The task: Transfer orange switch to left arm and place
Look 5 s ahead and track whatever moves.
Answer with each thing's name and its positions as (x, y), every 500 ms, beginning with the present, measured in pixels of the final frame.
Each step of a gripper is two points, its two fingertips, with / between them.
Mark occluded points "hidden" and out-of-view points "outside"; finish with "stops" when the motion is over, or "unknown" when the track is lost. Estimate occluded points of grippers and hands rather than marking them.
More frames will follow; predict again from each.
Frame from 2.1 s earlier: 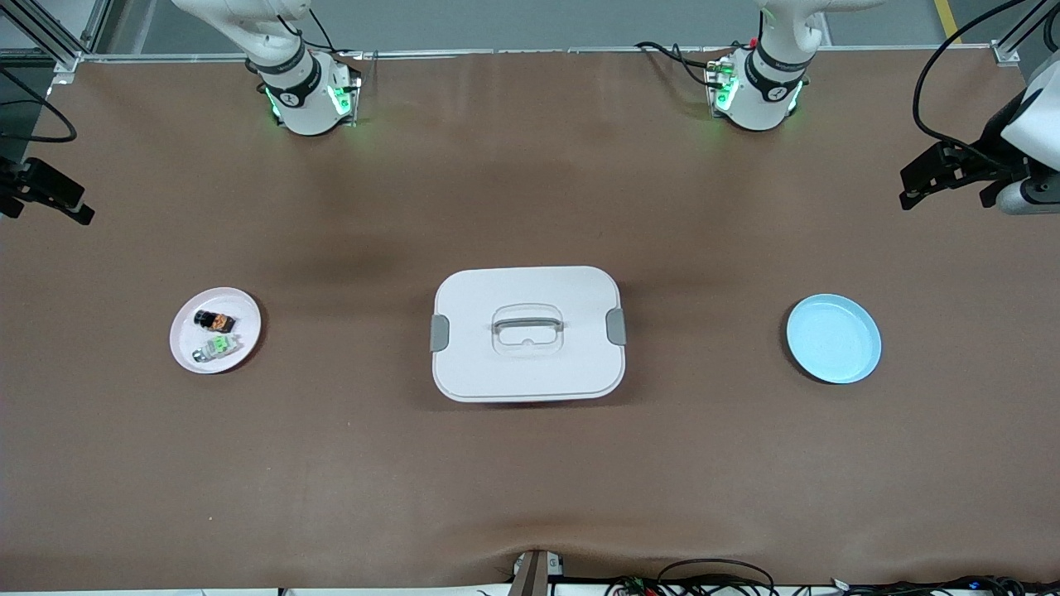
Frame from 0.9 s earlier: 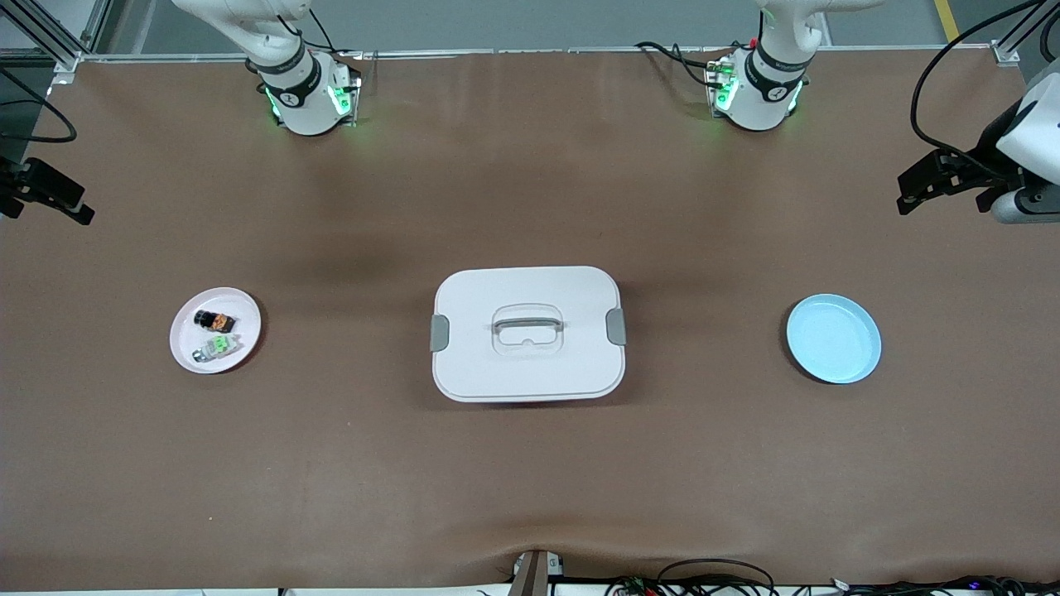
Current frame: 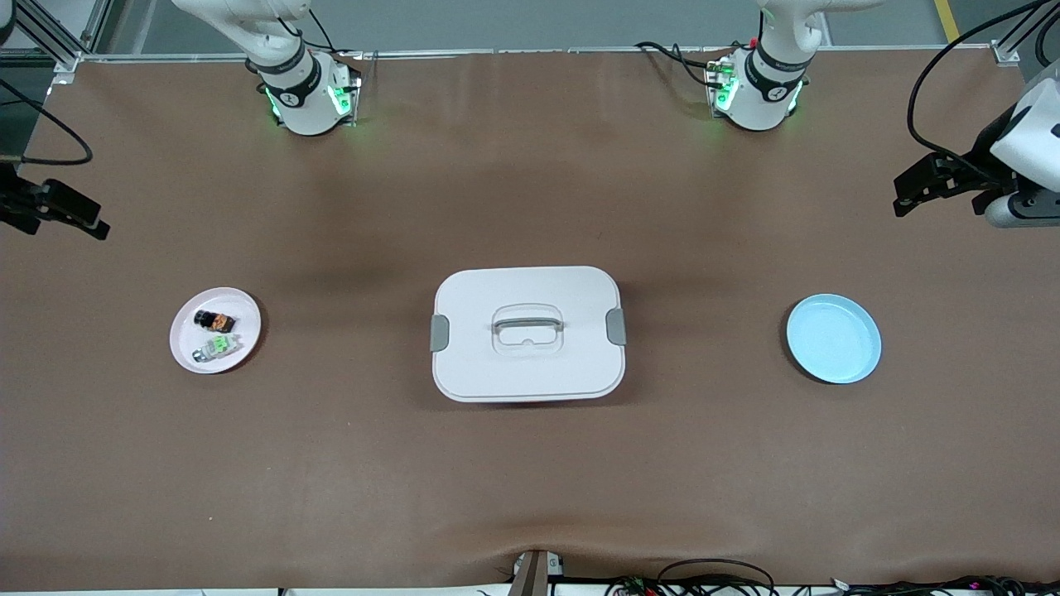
robot's right gripper: (39, 228)/(103, 233) (79, 265)/(138, 267) (108, 277)/(163, 278) (139, 278)/(191, 280) (151, 276)/(200, 278) (149, 284)/(195, 288) (168, 295)/(210, 303) (185, 304)/(224, 316) (190, 311)/(228, 323) (194, 315)/(232, 326) (203, 318)/(231, 327)

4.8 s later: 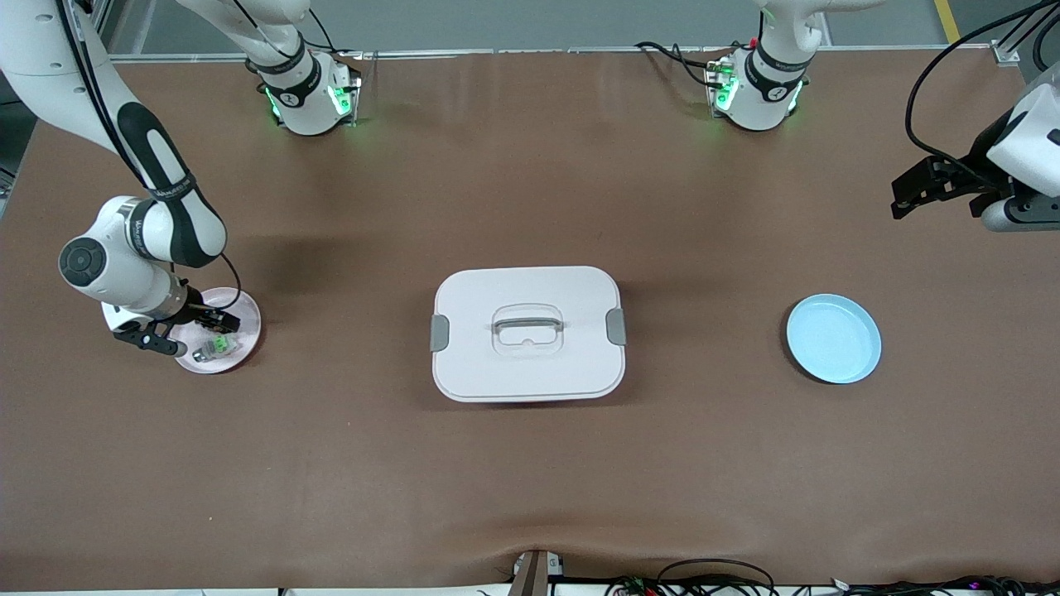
orange and black switch: (214, 321) (217, 321) (223, 305) (232, 274) (269, 234) (344, 202) (419, 179) (495, 182) (560, 190) (606, 196) (619, 199)
robot's left gripper: (897, 213)/(968, 211) (897, 213)/(969, 211) (897, 213)/(969, 211) (897, 213)/(969, 211) (897, 213)/(969, 211) (894, 213)/(966, 211) (890, 212)/(961, 211) (862, 210)/(929, 208) (809, 218)/(870, 220) (728, 227)/(783, 233) (667, 222)/(717, 233)
robot's right gripper: (199, 317)/(233, 327) (204, 319)/(233, 327) (204, 306)/(233, 312) (204, 271)/(238, 279) (240, 216)/(278, 231) (325, 176)/(359, 199) (406, 151)/(435, 180) (491, 160)/(512, 194) (566, 172)/(578, 212) (618, 173)/(624, 213) (624, 176)/(629, 216)

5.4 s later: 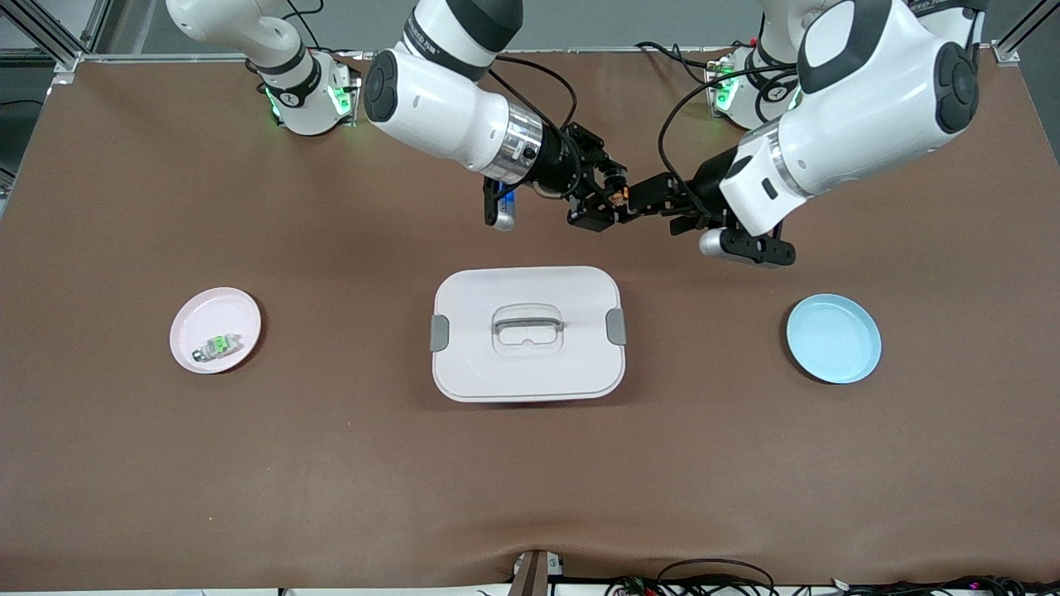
orange and black switch: (619, 199) (619, 200) (619, 200) (619, 201) (619, 202) (619, 202) (645, 215) (697, 242) (750, 269) (799, 293) (829, 306)
robot's left gripper: (623, 216)/(670, 228) (624, 193)/(670, 206) (618, 180)/(661, 193) (613, 189)/(651, 201) (598, 190)/(634, 202) (599, 196)/(622, 204) (601, 200)/(617, 206) (622, 215)/(639, 220) (709, 258)/(725, 261) (789, 287)/(807, 288) (814, 300)/(832, 305)
robot's right gripper: (624, 176)/(629, 216) (624, 176)/(629, 216) (623, 177)/(629, 218) (623, 178)/(629, 218) (623, 179)/(628, 219) (623, 179)/(629, 219) (622, 181)/(628, 221) (619, 176)/(626, 229) (596, 173)/(606, 229) (514, 127)/(538, 180) (421, 118)/(460, 155)

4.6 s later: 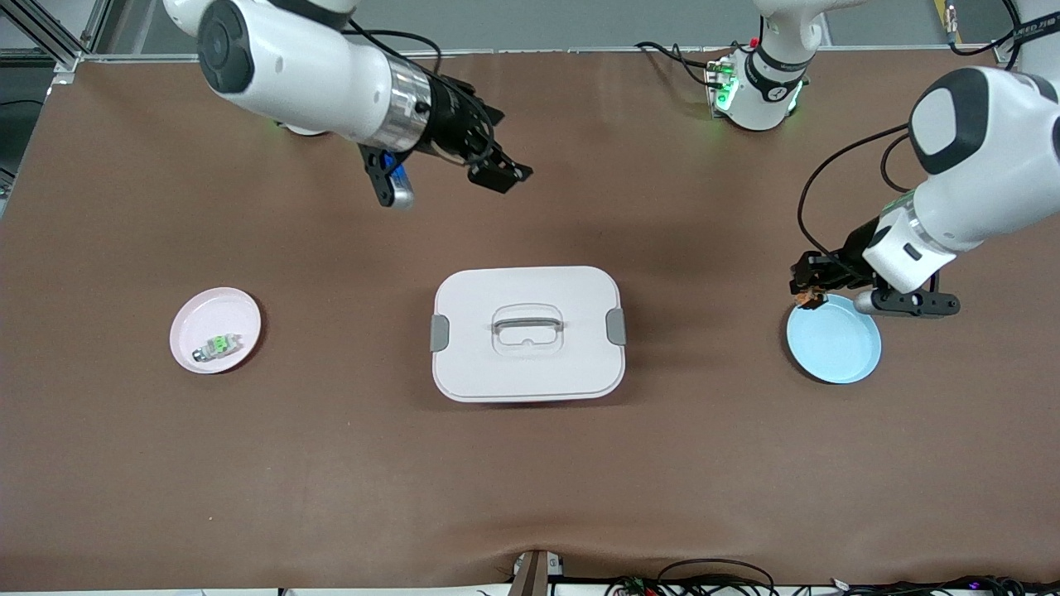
orange and black switch: (805, 296) (833, 308) (851, 314) (850, 326) (848, 334) (843, 334) (837, 334) (835, 334) (835, 333) (836, 333) hidden
robot's left gripper: (794, 289)/(811, 291) (821, 301)/(839, 307) (842, 307)/(858, 318) (853, 322)/(863, 338) (852, 330)/(857, 346) (841, 332)/(845, 347) (830, 329)/(834, 344) (833, 326)/(835, 341) (836, 319)/(841, 352) (850, 325)/(865, 369) (827, 325)/(862, 365)
robot's right gripper: (501, 121)/(528, 172) (401, 122)/(442, 157) (308, 142)/(361, 161) (220, 166)/(278, 175) (139, 186)/(197, 191) (85, 193)/(144, 200) (63, 196)/(124, 201) (64, 200)/(126, 205) stops

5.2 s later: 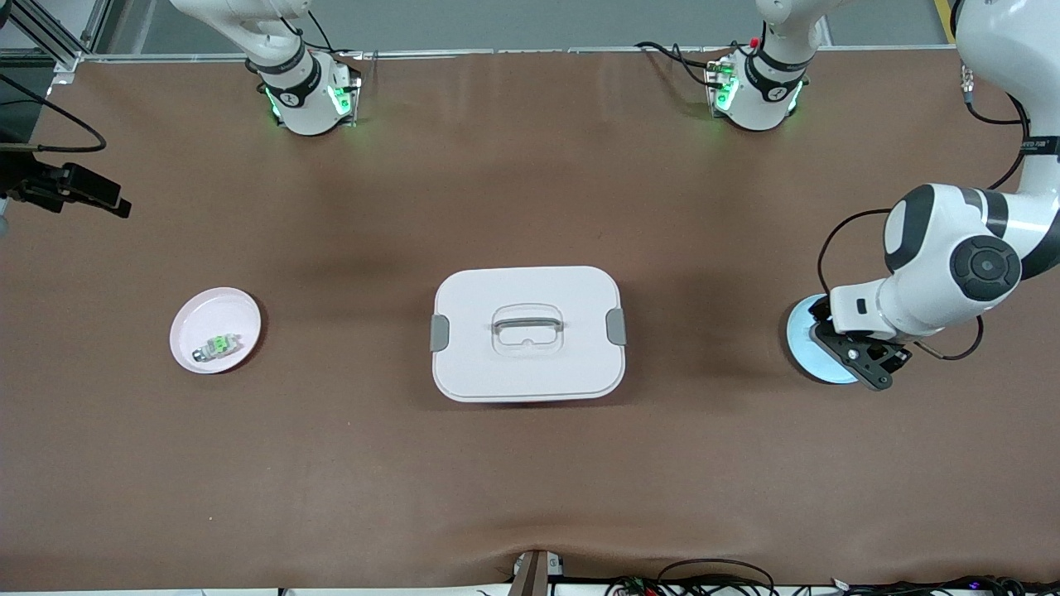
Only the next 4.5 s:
robot's left gripper: (816, 328)/(858, 363) (779, 333)/(833, 349) (789, 333)/(847, 335) (814, 330)/(874, 329) (846, 318)/(911, 310) (870, 264)/(939, 255) (890, 228)/(963, 222) (888, 203)/(960, 201) (899, 178)/(970, 178) (895, 183)/(966, 183)

